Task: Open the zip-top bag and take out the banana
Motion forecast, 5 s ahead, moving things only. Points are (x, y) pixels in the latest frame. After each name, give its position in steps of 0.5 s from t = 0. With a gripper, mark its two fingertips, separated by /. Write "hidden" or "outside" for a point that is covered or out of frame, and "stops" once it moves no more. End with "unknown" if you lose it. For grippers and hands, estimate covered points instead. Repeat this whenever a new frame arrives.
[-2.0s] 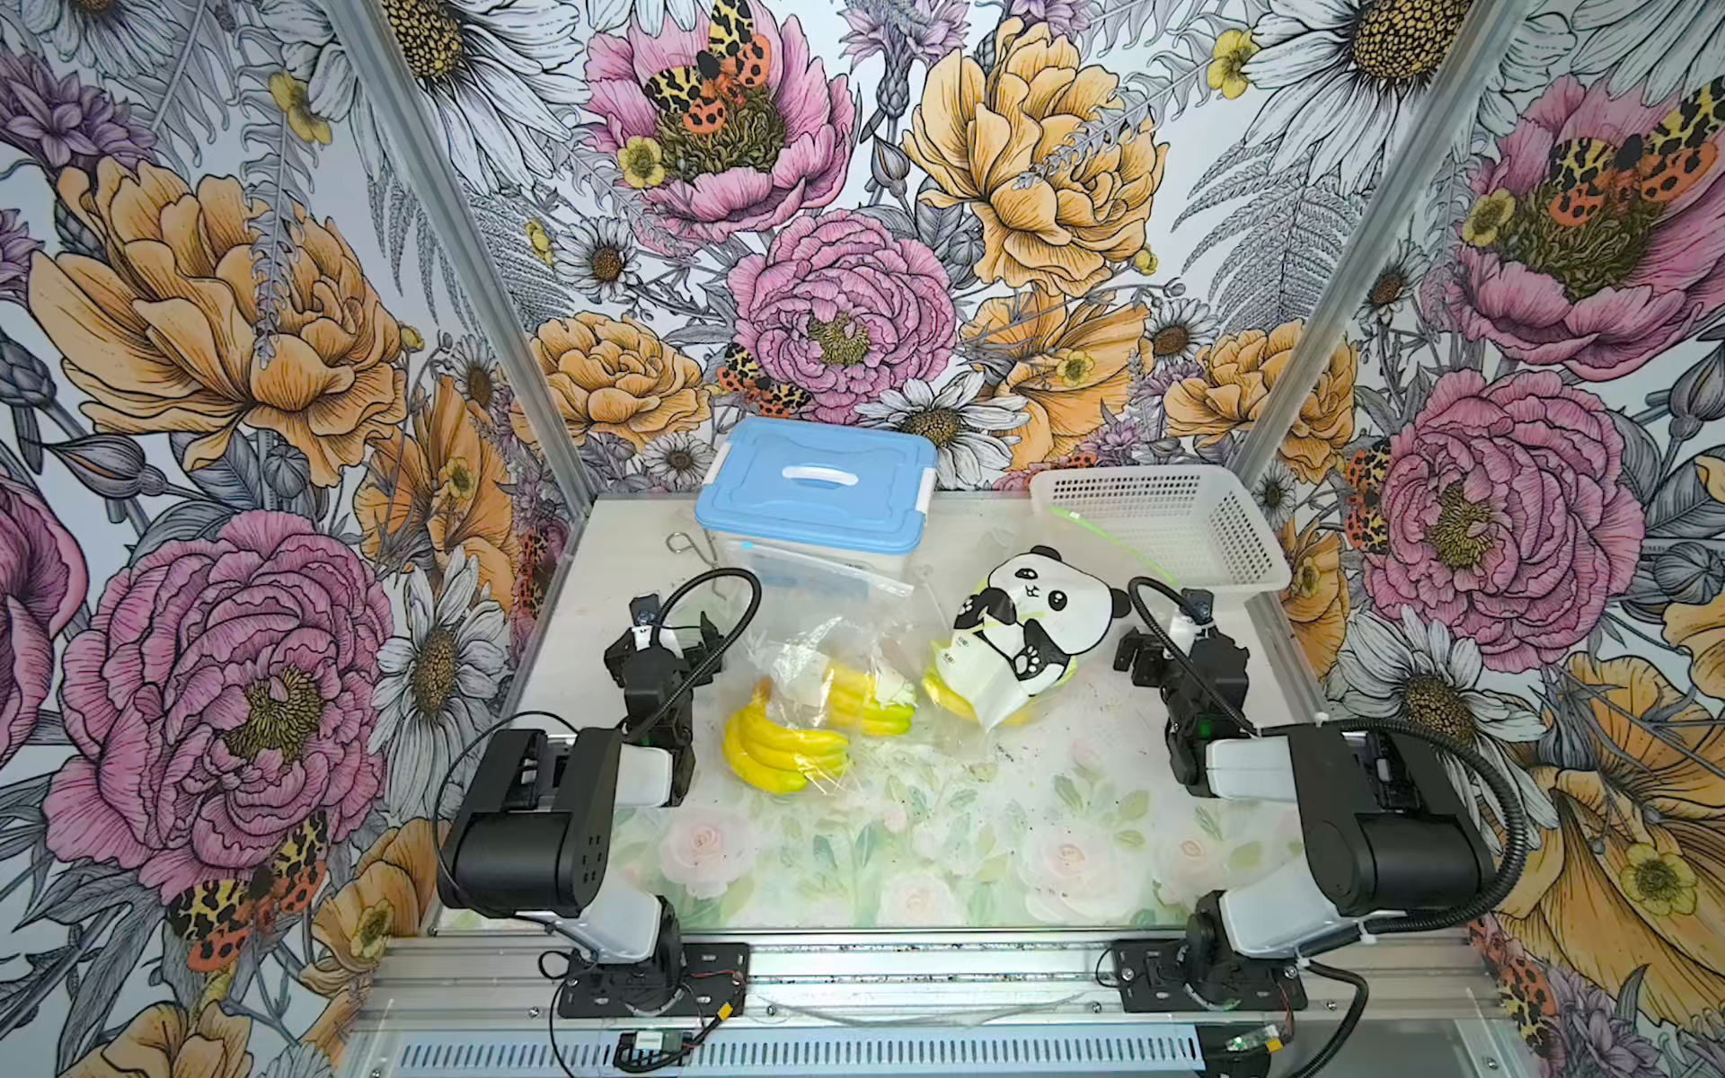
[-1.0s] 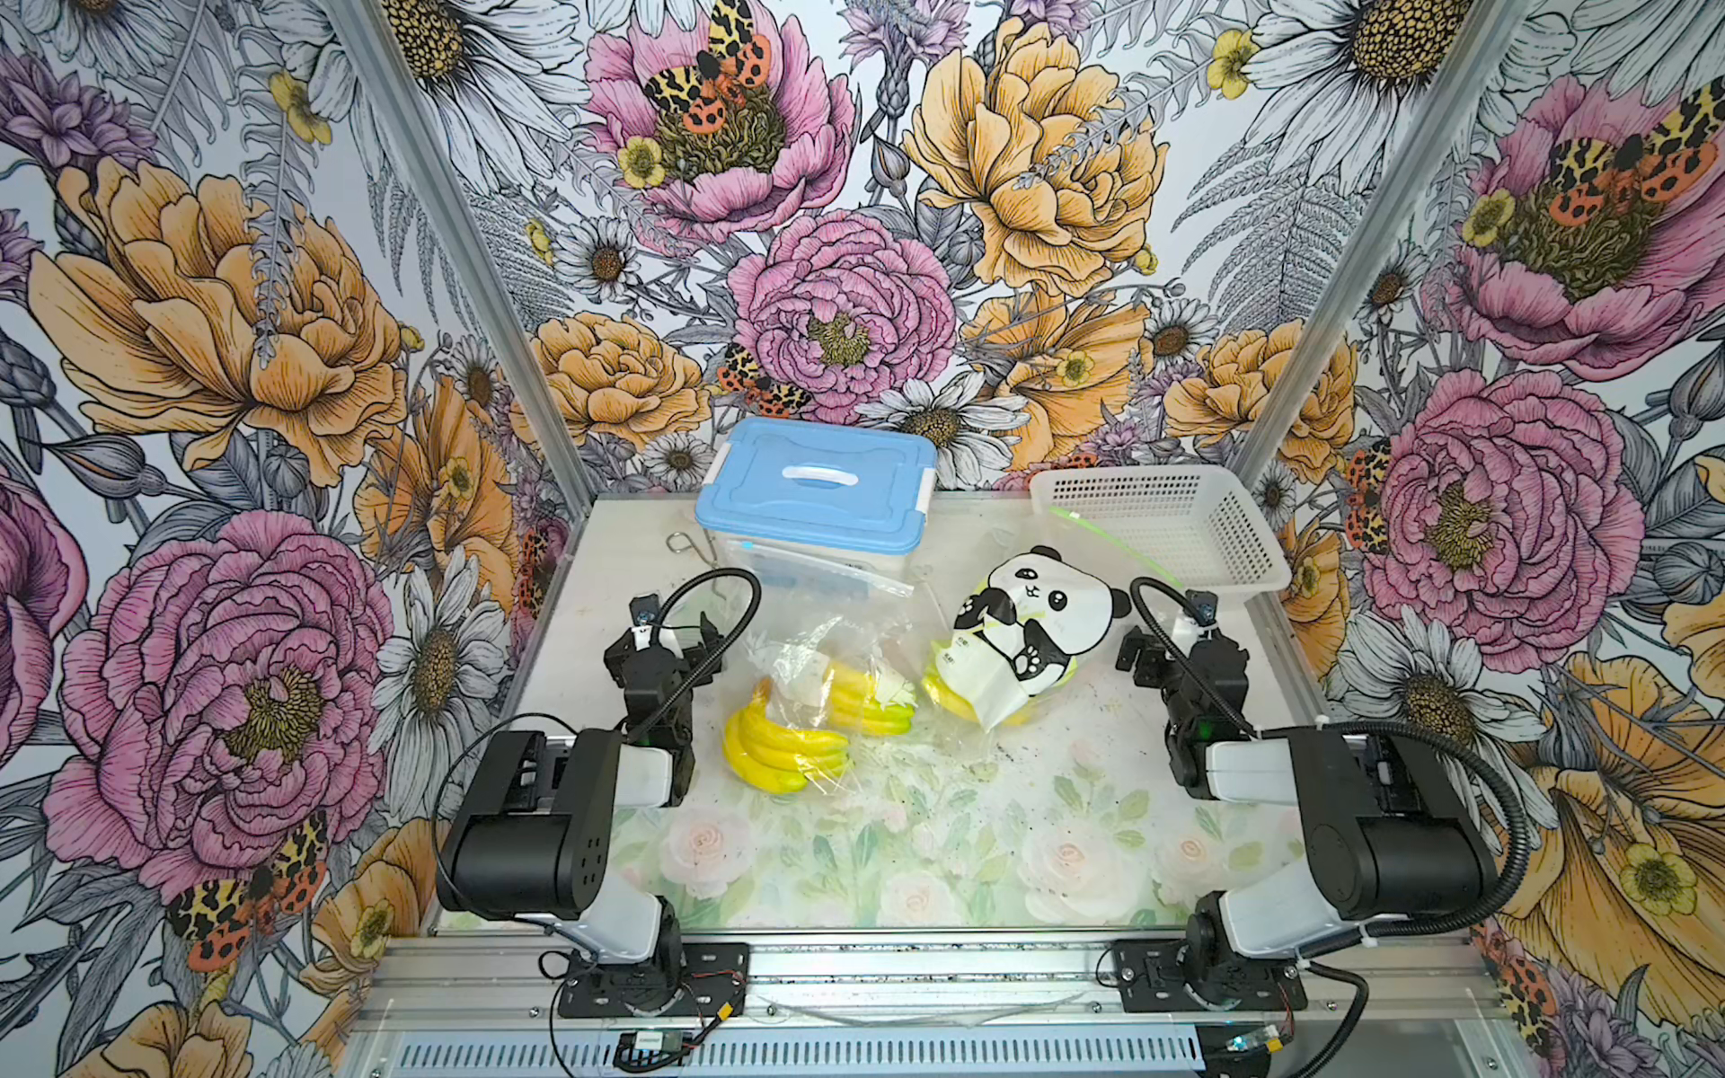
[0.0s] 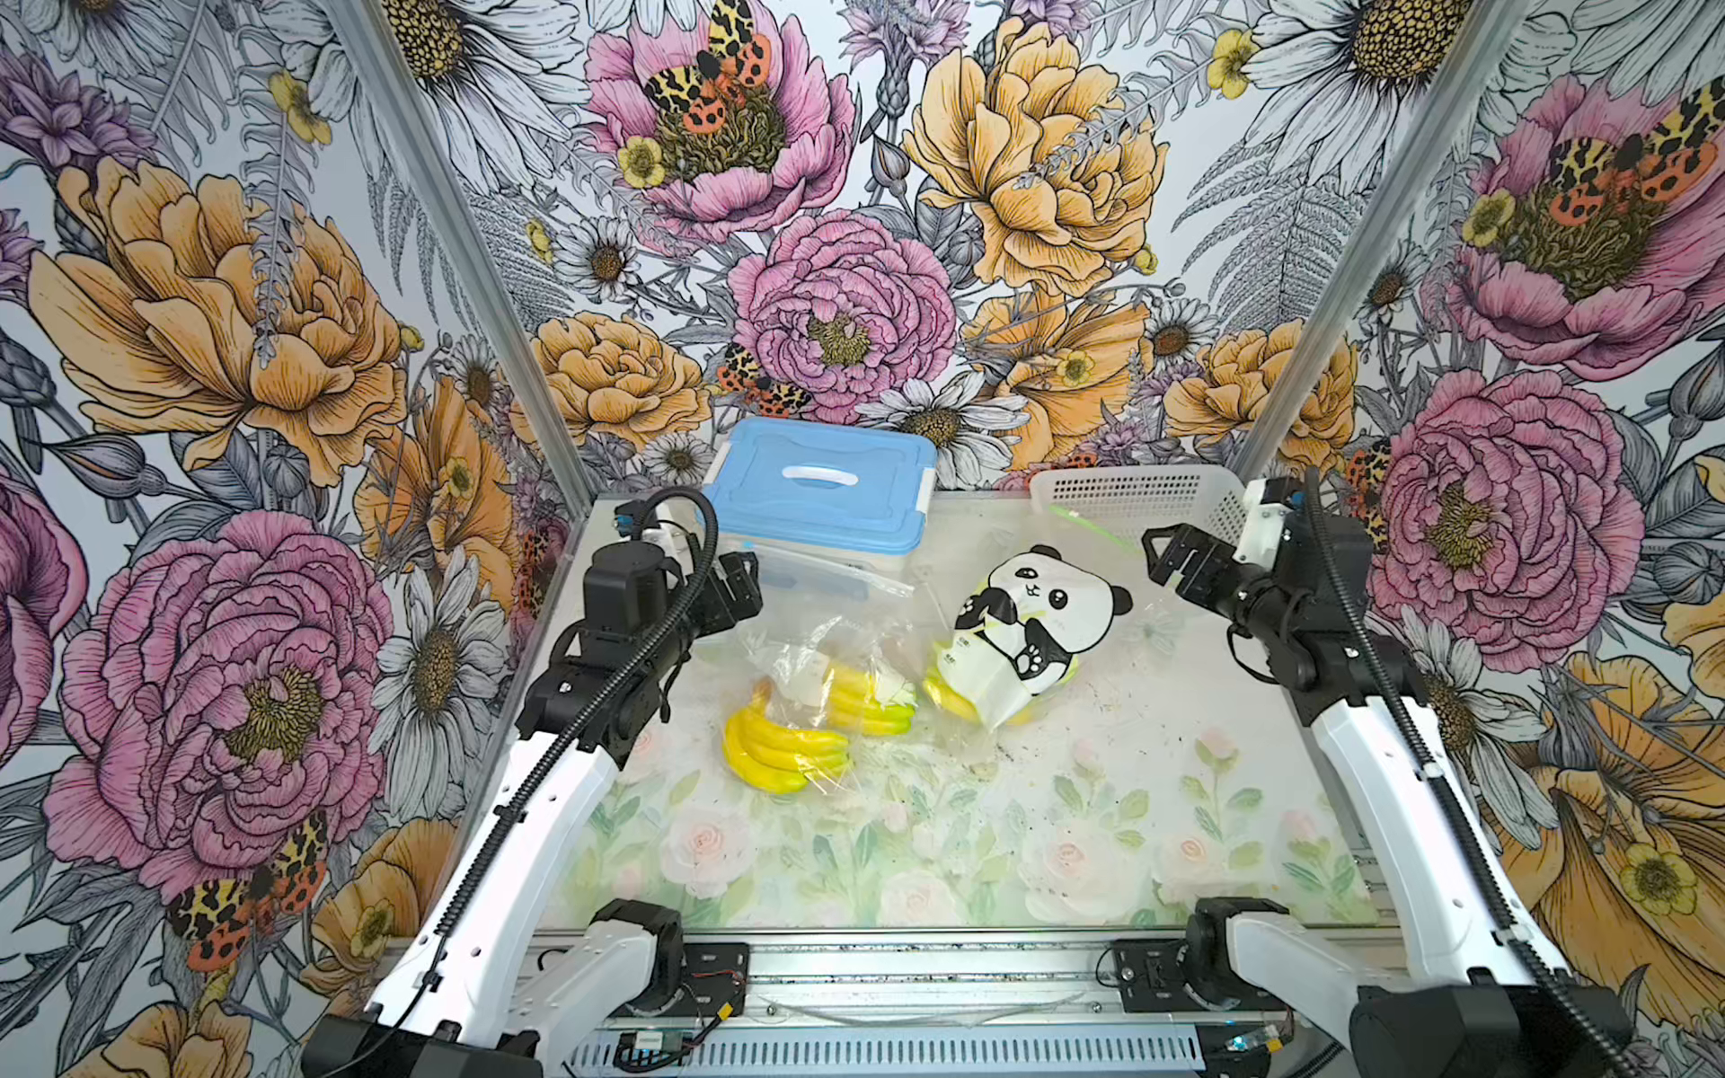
panda-print zip-top bag: (1035, 620) (1035, 620) (1034, 619) (1031, 615) (1022, 602) (1017, 639) (1016, 647) (1019, 652) (1024, 664) (1030, 679) (1024, 698)
yellow banana: (970, 693) (970, 693) (971, 693) (973, 695) hidden hidden hidden hidden hidden (970, 752) (950, 746)
robot's left gripper: (685, 582)/(754, 559) (762, 608)/(829, 595) (770, 610)/(837, 596) (773, 590)/(840, 576) (799, 531)/(858, 536) (849, 574)/(892, 623) (864, 587)/(890, 640) (875, 611)/(882, 623) (894, 572)/(894, 574) (901, 589)/(902, 591) (911, 563)/(912, 565)
robot's right gripper: (1148, 535)/(1209, 564) (1139, 579)/(1185, 625) (1138, 575)/(1162, 601) (1102, 531)/(1103, 532) (1087, 536)/(1088, 535) (1064, 589)/(1065, 588) (1070, 594)/(1071, 593) (1072, 599)/(1072, 598) (1110, 631)/(1142, 590) (1119, 563)/(1146, 517) (992, 563)/(1004, 521)

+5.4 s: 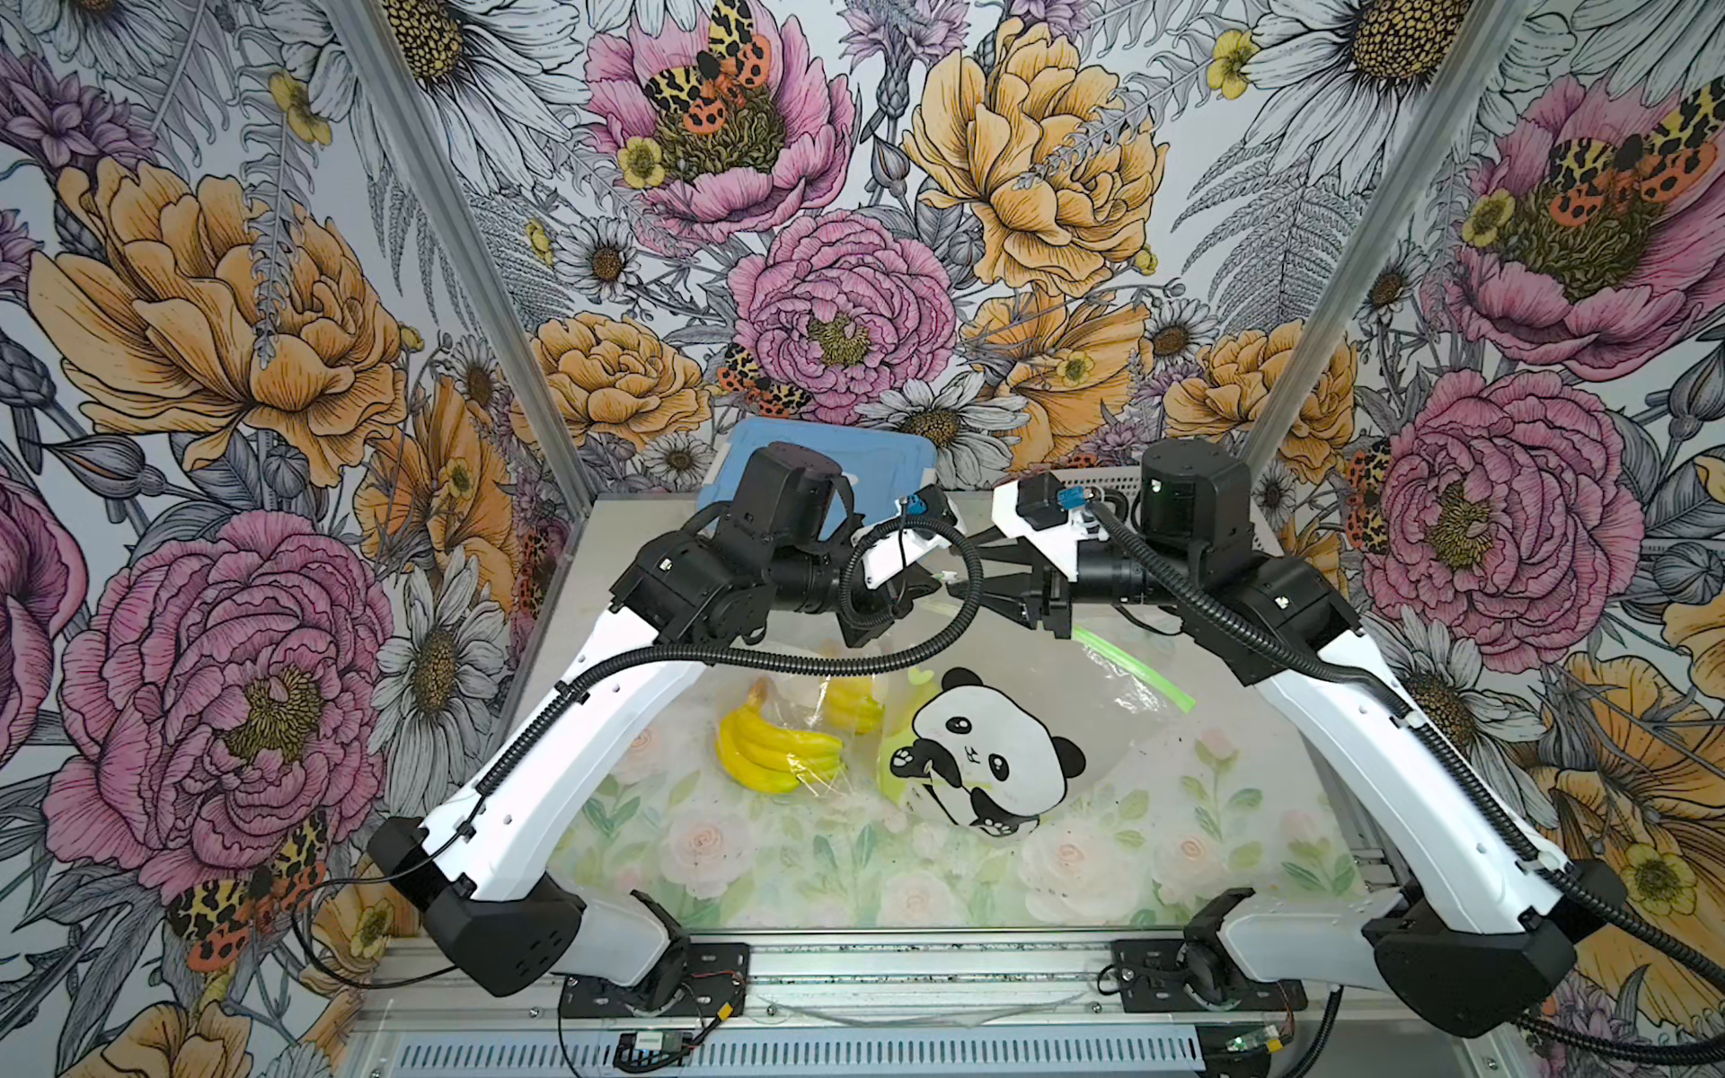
panda-print zip-top bag: (1019, 714) (1019, 714) (1019, 707) (1000, 693) (978, 679) (977, 672) (988, 669) (1000, 666) (1036, 678) (1031, 686) (1002, 700)
yellow banana: (933, 741) (933, 741) (925, 741) (916, 736) (906, 730) (908, 722) (917, 714) (925, 707) (939, 718) (935, 724) (921, 736)
robot's left gripper: (934, 584)/(935, 586) (936, 584)/(937, 586) (934, 586)/(935, 588) (932, 581)/(933, 583) (913, 521)/(914, 523) (908, 504)/(909, 505) (950, 477)/(951, 479) (1002, 494)/(1003, 496) (1006, 523)/(1007, 525) (991, 540)/(992, 541) (918, 556)/(919, 558)
robot's right gripper: (950, 586)/(955, 548) (946, 593)/(950, 567) (944, 575)/(946, 566) (956, 574)/(957, 568) (1038, 588)/(1041, 582) (1099, 638)/(1103, 633) (1118, 651)/(1122, 647) (1119, 690)/(1123, 684) (1107, 593)/(1132, 569) (1094, 567)/(1115, 558) (1054, 613)/(1066, 604)

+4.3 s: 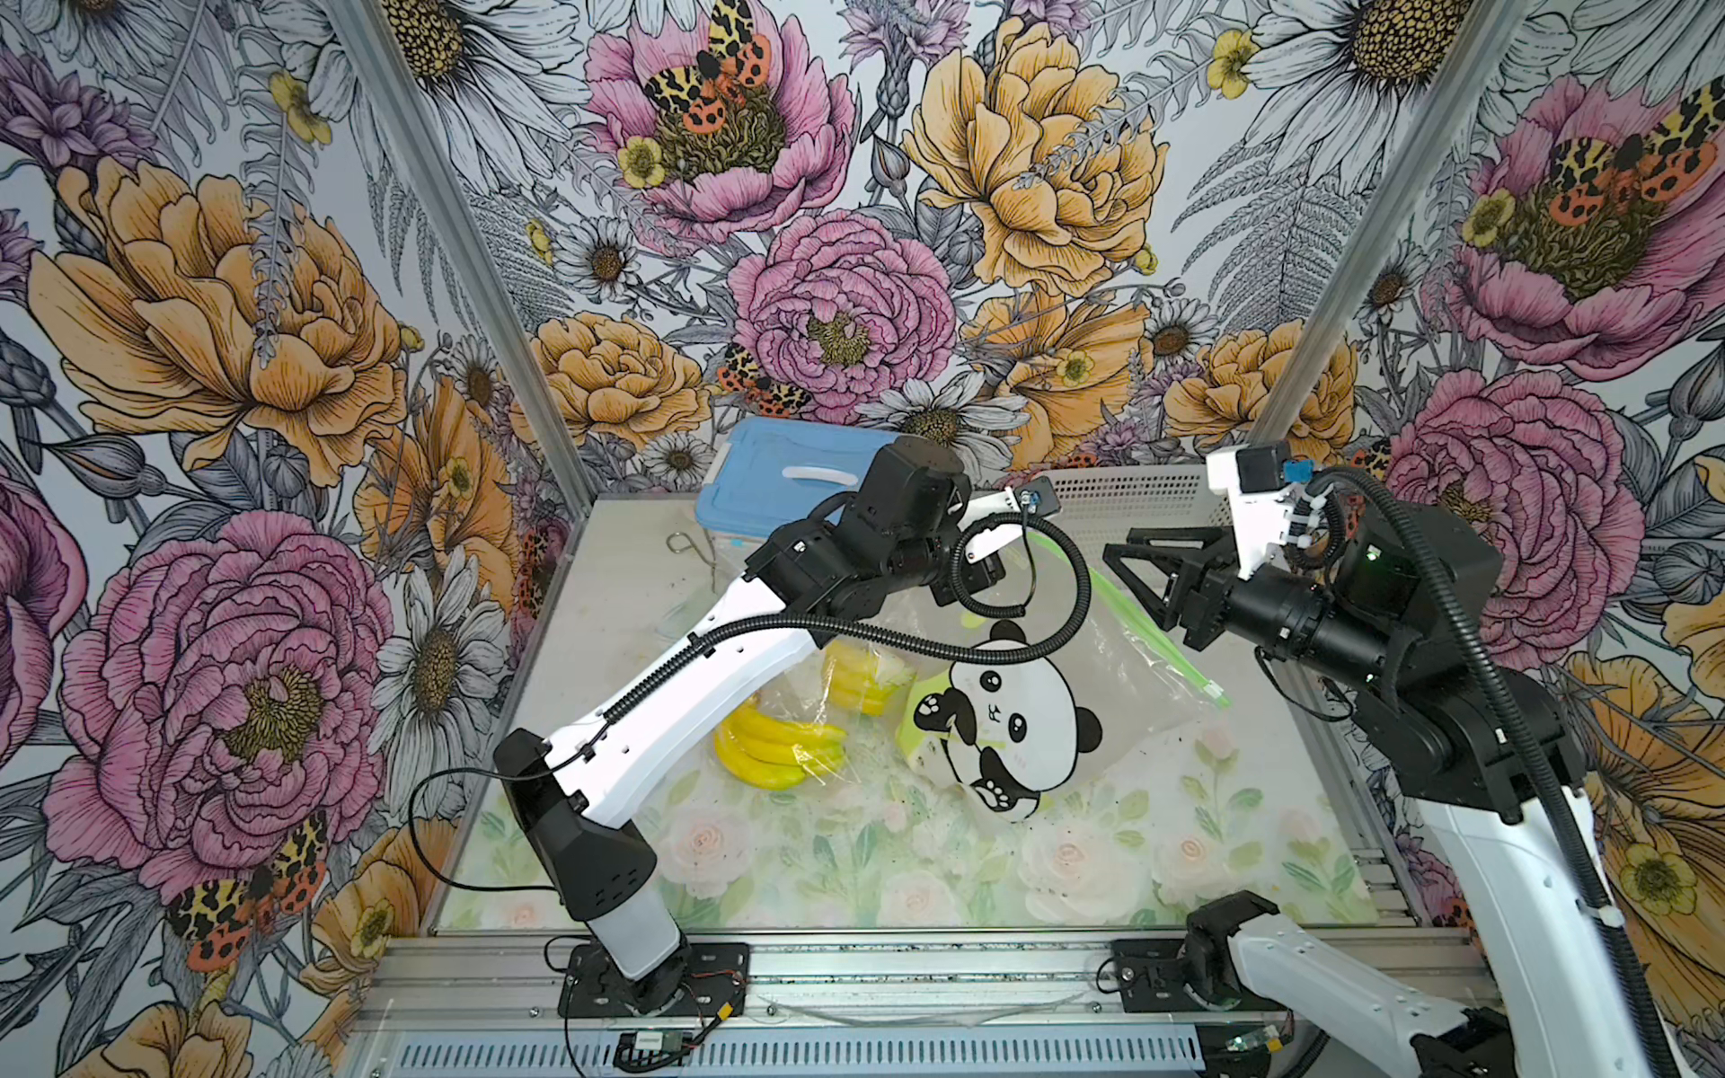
panda-print zip-top bag: (1043, 679) (1013, 695) (995, 698) (984, 695) (984, 692) (986, 691) (989, 687) (1011, 654) (1051, 589) (1011, 649) (1013, 644)
yellow banana: (941, 720) (927, 732) (917, 735) (911, 733) (911, 730) (911, 730) (911, 728) (942, 698) (1027, 625) hidden hidden
robot's left gripper: (1001, 530)/(1002, 532) (954, 560)/(954, 562) (911, 556)/(912, 557) (894, 557)/(895, 559) (893, 558)/(894, 560) (893, 559)/(894, 561) (896, 560)/(897, 562) (899, 502)/(936, 564) (856, 457)/(930, 488) (893, 599)/(964, 616) (892, 607)/(958, 603)
robot's right gripper: (1106, 550)/(1132, 536) (1081, 591)/(1094, 584) (1013, 640)/(1025, 628) (994, 610)/(1021, 592) (990, 593)/(1016, 576) (990, 601)/(1006, 591) (981, 617)/(996, 606) (1053, 560)/(1054, 560) (1051, 498)/(1052, 497) (991, 607)/(992, 608) (985, 593)/(986, 593)

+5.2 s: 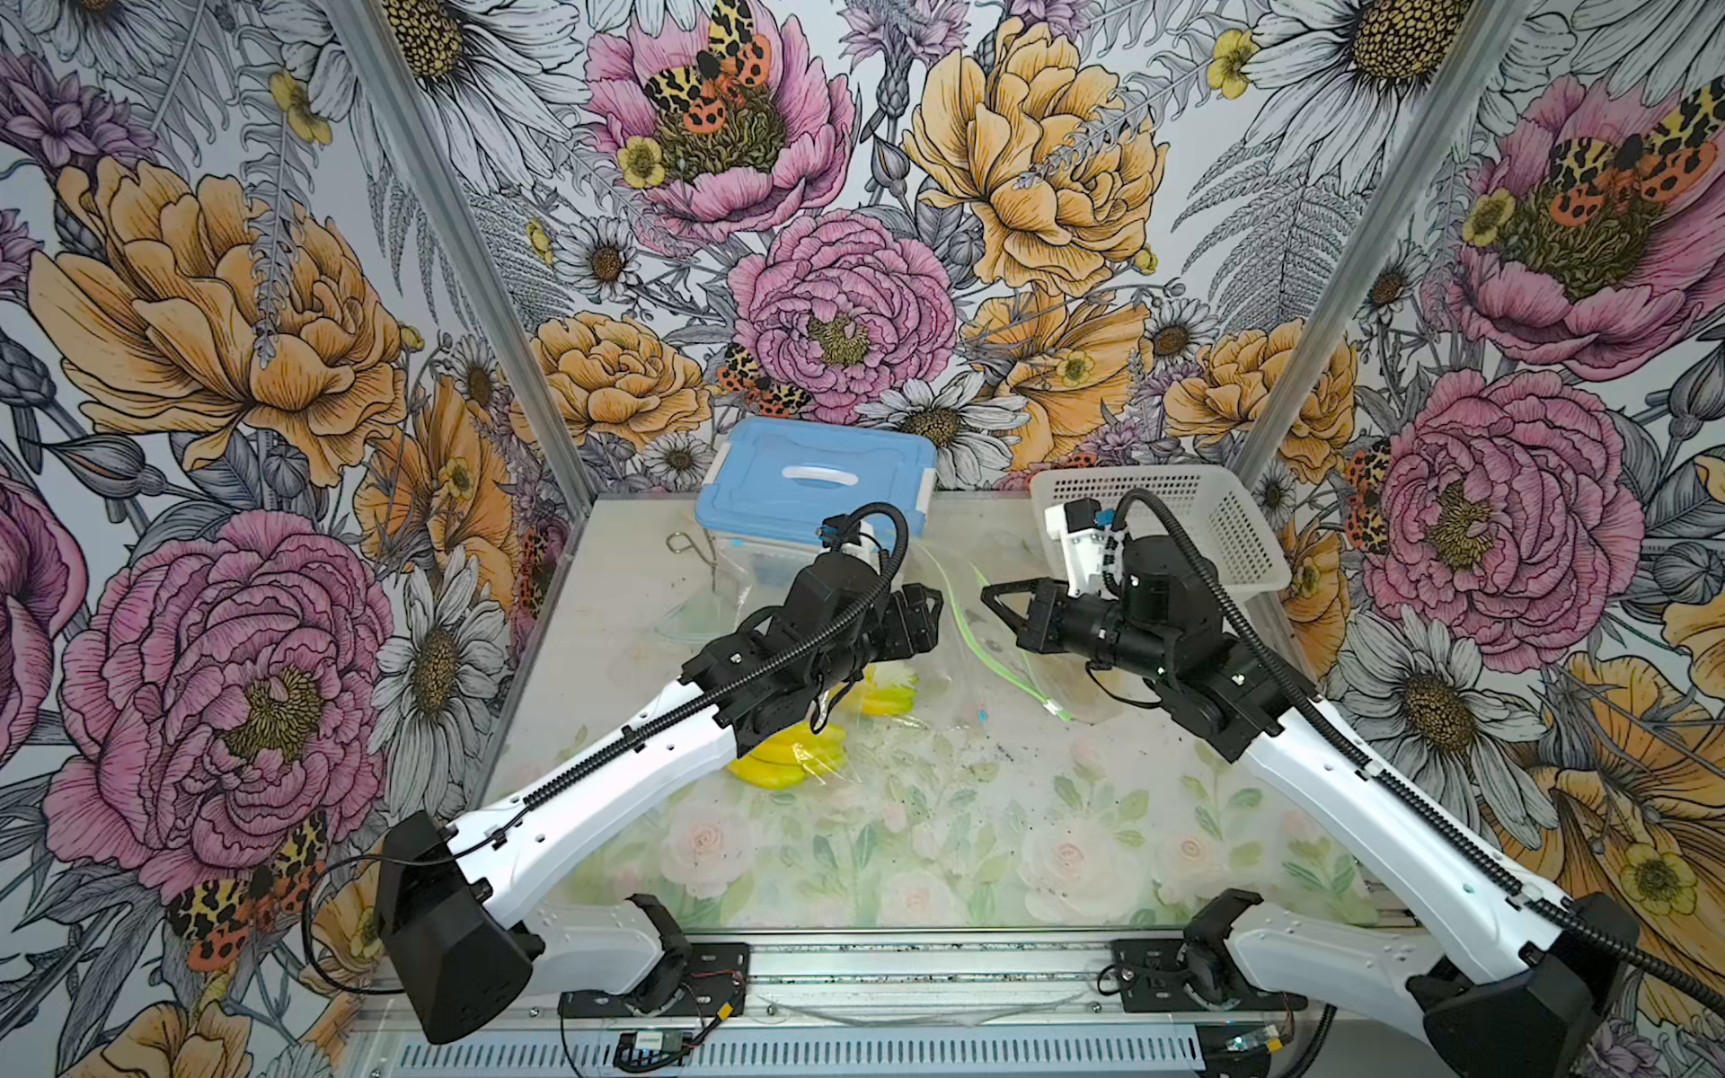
panda-print zip-top bag: (1013, 644) (1013, 644) (1011, 639) (1008, 633) (1008, 633) (1021, 673) (1029, 692) (1031, 696) (1027, 687) (1010, 629) (949, 581)
yellow banana: hidden hidden hidden (1016, 633) (1012, 636) (1016, 644) (1019, 647) (1023, 647) (1032, 641) (973, 678) (878, 660)
robot's left gripper: (884, 608)/(941, 598) (882, 611)/(935, 595) (924, 621)/(974, 604) (920, 641)/(921, 641) (868, 664)/(906, 649) (862, 570)/(929, 584) (966, 585)/(1013, 646) (1000, 633)/(1018, 664) (995, 635)/(997, 638) (1011, 518)/(1013, 520) (899, 443)/(904, 445)
robot's right gripper: (983, 594)/(984, 594) (982, 595)/(982, 595) (981, 596)/(982, 596) (1017, 580)/(1018, 580) (1034, 576)/(1035, 576) (1026, 645)/(1027, 645) (1035, 661)/(1035, 661) (1039, 668)/(1040, 668) (1053, 693)/(1059, 693) (1108, 515)/(1110, 515) (980, 398)/(981, 398)

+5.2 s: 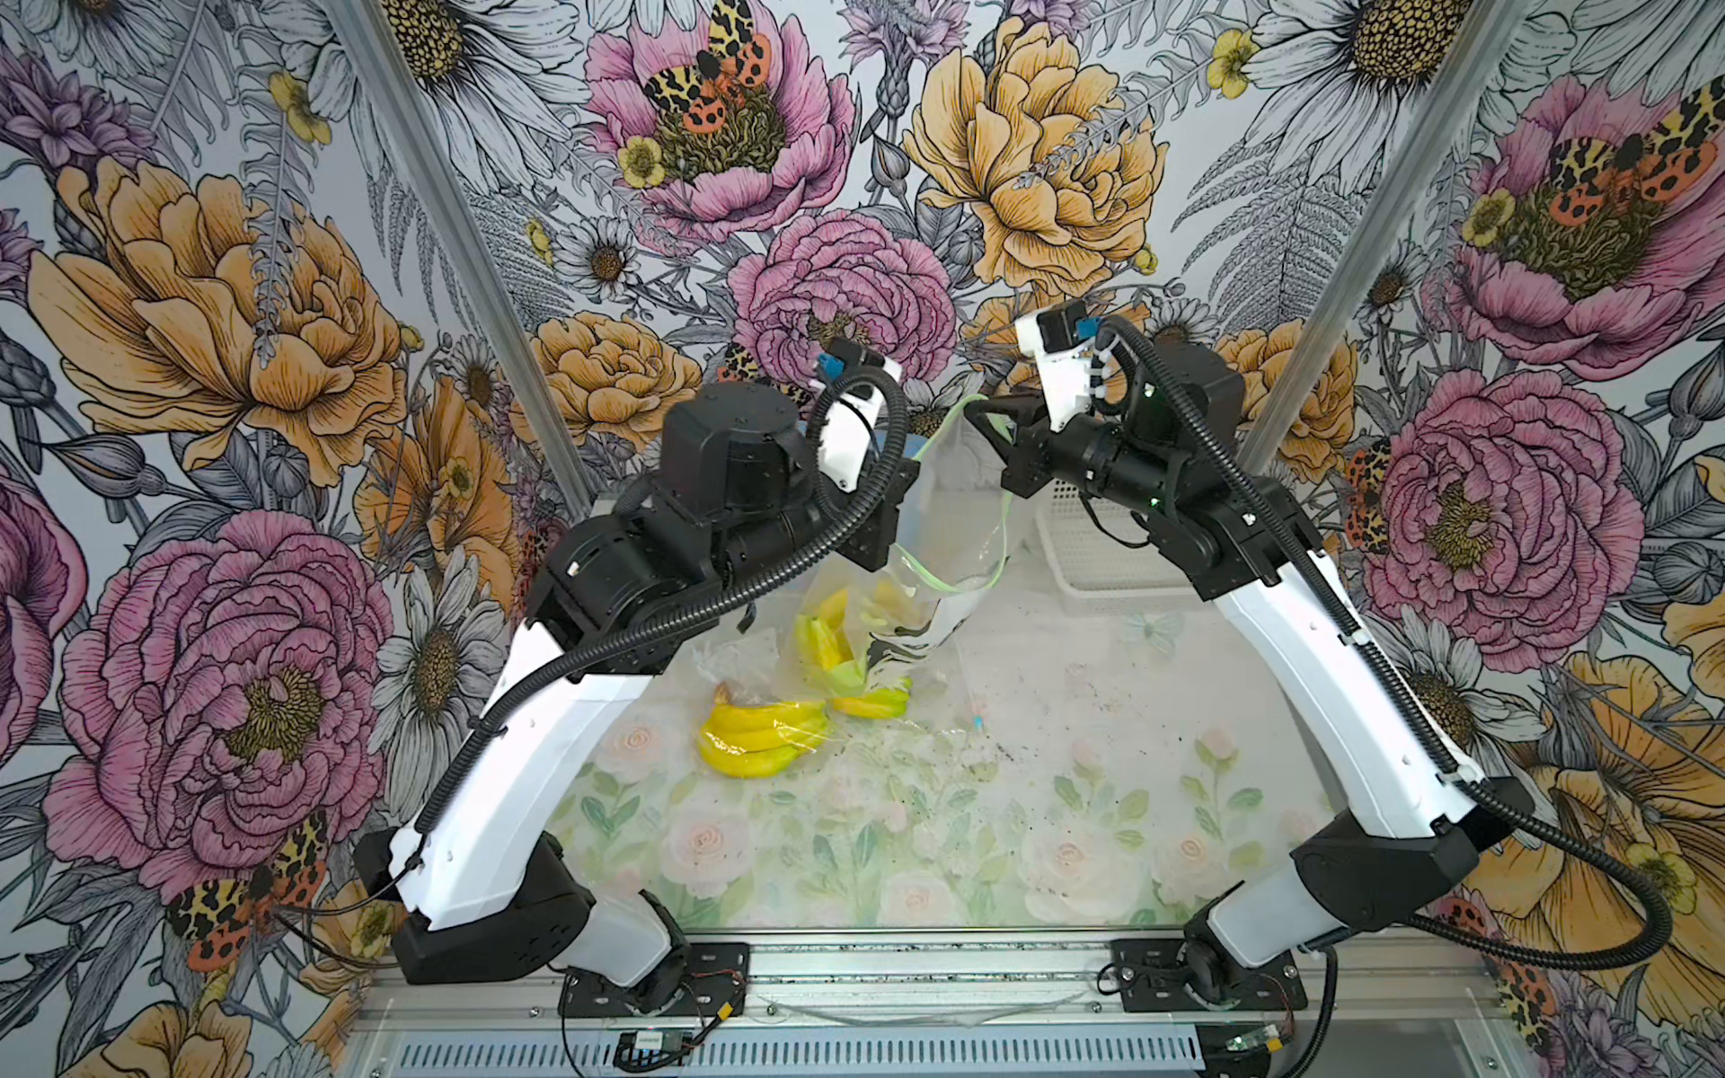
panda-print zip-top bag: (914, 563) (1001, 644) (1019, 667) (1019, 692) (1008, 724) (995, 741) (992, 738) stops
yellow banana: (830, 639) (911, 704) (927, 719) (931, 724) (924, 712) (922, 715) (925, 728) stops
robot's left gripper: (917, 472)/(921, 474) (1055, 644)/(1056, 645) (1069, 633)/(1070, 633) (1092, 650)/(1094, 651) (1091, 691)/(1092, 691) (1055, 765)/(1093, 769) (1064, 753)/(1121, 757) (1037, 689)/(1096, 691) (1072, 677)/(1087, 678) (1085, 665)/(1088, 665) (1063, 675)/(1066, 675)
robot's right gripper: (972, 406)/(974, 405) (1094, 568)/(1115, 567) (1125, 626)/(1126, 626) (1089, 691)/(1090, 691) (1055, 712)/(1055, 713) (1047, 751)/(1048, 751) (1060, 740)/(1060, 740) (1071, 703)/(1072, 703) (1055, 702)/(1056, 702) (1034, 740)/(1034, 740) (1016, 756)/(1016, 756)

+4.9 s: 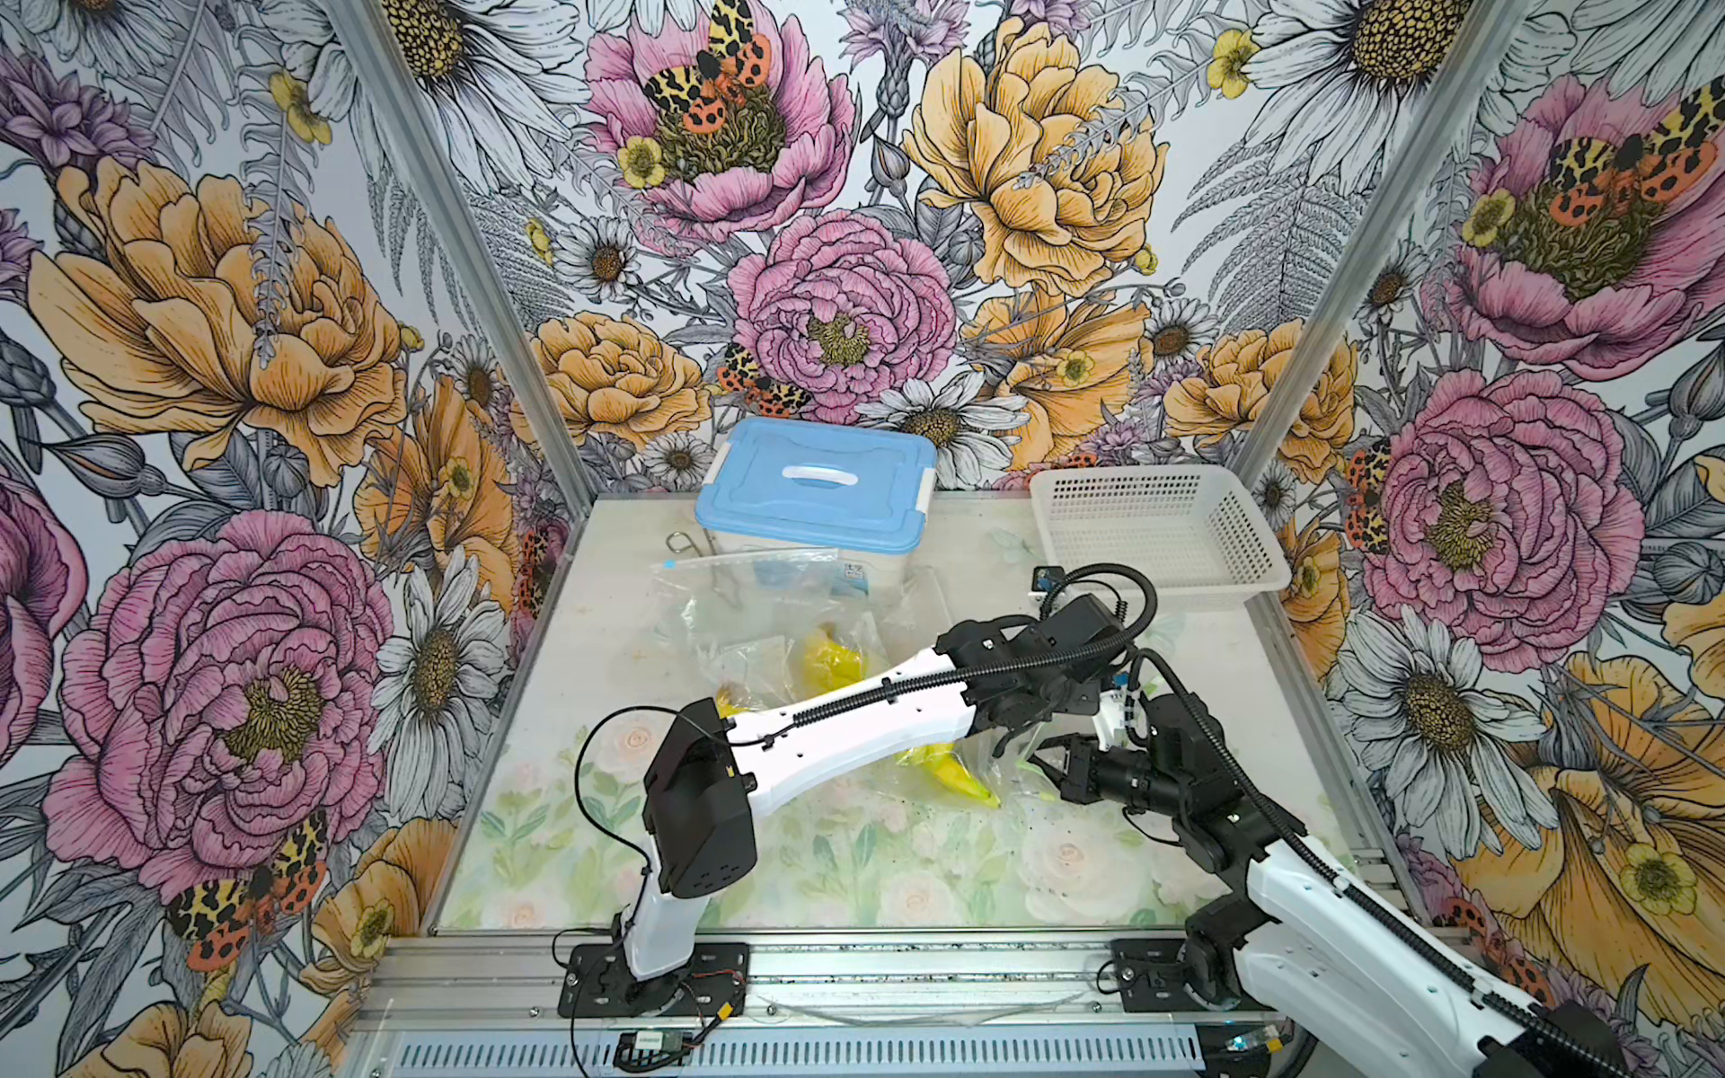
panda-print zip-top bag: (989, 725) (989, 728) (995, 730) (990, 730) (984, 730) (978, 730) (973, 728) (968, 721) (963, 720) stops
robot's left gripper: (1070, 675)/(1072, 675) (1105, 678)/(1107, 678) (1147, 728)/(1149, 728) (1115, 744)/(1117, 744) (992, 730)/(1042, 730) (833, 706)/(872, 688) (876, 709)/(914, 694) (905, 711)/(943, 697) (881, 721)/(911, 708) (847, 755)/(879, 734) (868, 767)/(895, 748)
robot's right gripper: (1019, 754)/(1020, 754) (1009, 776)/(1010, 776) (1013, 760)/(1013, 760) (1008, 762)/(1009, 763) (993, 768)/(994, 768) (998, 783)/(998, 783) (991, 756)/(1011, 762) (981, 738)/(995, 741) (963, 735)/(974, 739) stops

